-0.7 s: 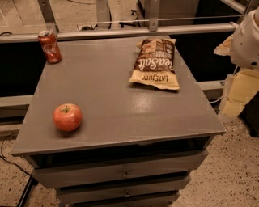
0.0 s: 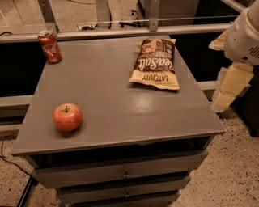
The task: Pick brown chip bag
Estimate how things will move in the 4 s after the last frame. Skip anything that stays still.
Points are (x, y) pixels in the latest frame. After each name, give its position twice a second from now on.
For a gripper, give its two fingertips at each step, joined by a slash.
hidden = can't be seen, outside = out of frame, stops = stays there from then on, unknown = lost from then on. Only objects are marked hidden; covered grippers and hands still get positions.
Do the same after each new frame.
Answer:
brown chip bag: (155, 63) (155, 63) (155, 63) (155, 63) (155, 62) (154, 60) (154, 57) (150, 50) (146, 40)
robot gripper: (217, 110)/(209, 46) (193, 88)/(196, 34) (175, 76)/(184, 32) (158, 70)/(172, 35) (151, 65)/(165, 38) (149, 60)/(159, 42) (146, 56)/(154, 45) (144, 48)/(150, 36) (141, 36)/(147, 23)

